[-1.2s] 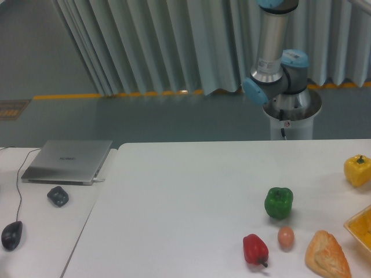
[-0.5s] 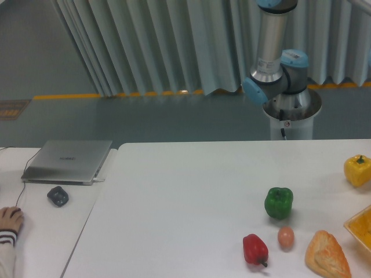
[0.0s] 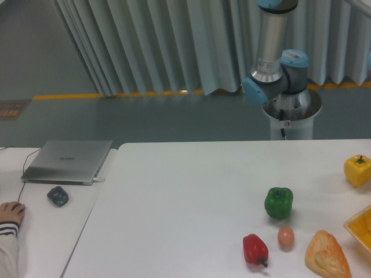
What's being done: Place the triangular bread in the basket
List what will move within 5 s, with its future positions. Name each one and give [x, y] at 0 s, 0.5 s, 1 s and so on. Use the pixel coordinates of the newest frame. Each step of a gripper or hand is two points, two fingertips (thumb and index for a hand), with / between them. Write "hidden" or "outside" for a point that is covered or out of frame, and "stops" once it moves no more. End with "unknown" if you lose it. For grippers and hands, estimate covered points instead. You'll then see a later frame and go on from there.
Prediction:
human hand: [0, 212]/[4, 203] [3, 208]/[8, 199] [6, 206]/[11, 197] [5, 207]/[11, 197] [5, 207]/[10, 197] [5, 207]/[10, 197] [5, 207]/[10, 197] [5, 207]/[10, 197] [5, 207]/[10, 197] [5, 207]/[10, 197] [2, 206]/[5, 197]
gripper: outside outside outside/[365, 188] outside/[342, 210] [365, 234]/[328, 218] [351, 245]/[317, 227] [350, 252]/[317, 233] [350, 255]/[317, 236] [349, 257]/[317, 238] [346, 258]/[318, 240] [342, 256]/[322, 245]

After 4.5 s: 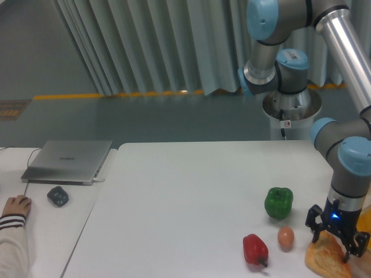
triangular bread: [328, 256] [328, 257] [332, 253] [341, 244] [352, 236] [362, 230] [370, 225] hidden [370, 228] stops
human hand: [5, 207]/[10, 197] [2, 206]/[5, 197] [0, 206]/[2, 198] [0, 209]/[0, 200] [0, 208]/[0, 199] [0, 208]/[0, 199] [0, 208]/[2, 199] [0, 206]/[4, 199] [0, 204]/[6, 198] [1, 206]/[9, 198] [3, 208]/[11, 199]
gripper: [346, 258]/[318, 240] [342, 256]/[322, 245] [342, 252]/[332, 247] [350, 238]/[339, 233] [370, 224]/[359, 219] outside outside outside outside/[365, 201] outside/[347, 191] [369, 194]/[343, 172]

